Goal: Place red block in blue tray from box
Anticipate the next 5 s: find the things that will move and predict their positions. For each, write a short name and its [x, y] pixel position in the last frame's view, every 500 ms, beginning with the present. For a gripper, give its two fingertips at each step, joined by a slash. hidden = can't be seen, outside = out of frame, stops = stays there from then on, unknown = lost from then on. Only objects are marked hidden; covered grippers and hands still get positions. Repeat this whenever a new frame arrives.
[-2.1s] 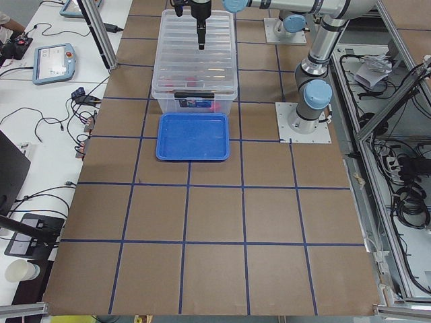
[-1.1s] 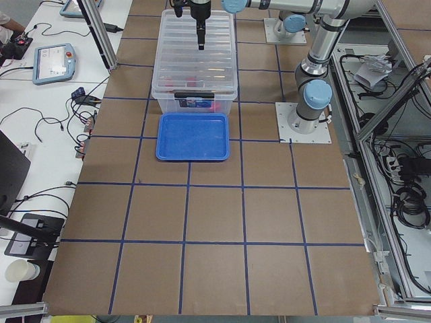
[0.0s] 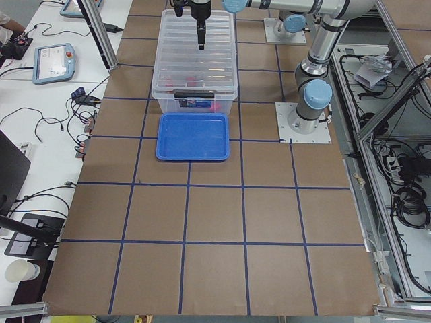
clear plastic box lid: [196, 50] [196, 50] [196, 50] [196, 50] [196, 50] [196, 49] [196, 46] [197, 40] [197, 34] [197, 31] [197, 29]
robot's left gripper: [201, 50]/[201, 37] [201, 50]/[201, 37] [201, 50]/[201, 36] [201, 50]/[201, 37] [201, 50]/[201, 37] [201, 51]/[201, 37] [201, 51]/[201, 37] [201, 51]/[201, 37] [201, 48]/[201, 35] [197, 47]/[197, 33] [191, 60]/[190, 47]
robot's right gripper: [204, 0]/outside [203, 8]/outside [202, 12]/[205, 3] [202, 16]/[205, 7] [202, 17]/[205, 7] [202, 16]/[205, 7] [202, 14]/[204, 5] [202, 11]/[204, 1] [203, 7]/outside [203, 5]/outside [204, 3]/outside

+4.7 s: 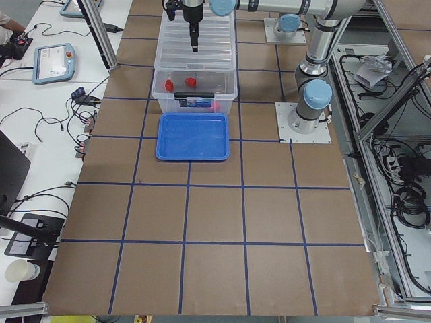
clear plastic box lid: [197, 30] [198, 27] [198, 25] [198, 22] stops
robot's left gripper: [196, 51]/[196, 38] [190, 65]/[190, 51] [191, 70]/[190, 57] [187, 80]/[186, 67] [191, 89]/[188, 76] [193, 94]/[190, 82] [194, 98]/[191, 86] [194, 103]/[191, 92] [197, 105]/[194, 96] [194, 100]/[192, 96] [191, 87]/[190, 82]
robot's right gripper: [204, 5]/outside [204, 2]/outside outside outside outside outside stops

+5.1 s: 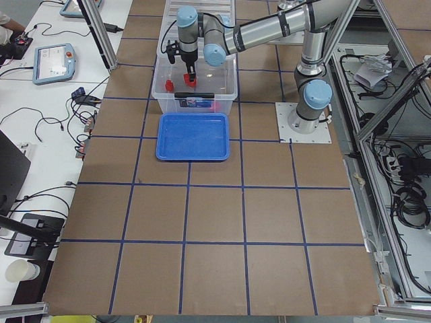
clear plastic box lid: [198, 20] [198, 20] [198, 20] [198, 20] [198, 21] [197, 25] [196, 32] [196, 40] [196, 47] [195, 54] [196, 56]
red block: [190, 80] [190, 96] [191, 111] [191, 126] [191, 135] stops
robot's left gripper: [192, 83]/[190, 78] [189, 82]/[188, 77] [193, 110]/[191, 104] [194, 131]/[193, 124] [193, 138]/[192, 132] [191, 133]/[190, 119] [189, 107]/[189, 91] [193, 71]/[193, 58] [199, 57]/[198, 44] [204, 54]/[202, 41] [205, 54]/[204, 40]
robot's right gripper: outside outside outside outside outside outside outside [203, 6]/outside [203, 11]/[206, 2] stops

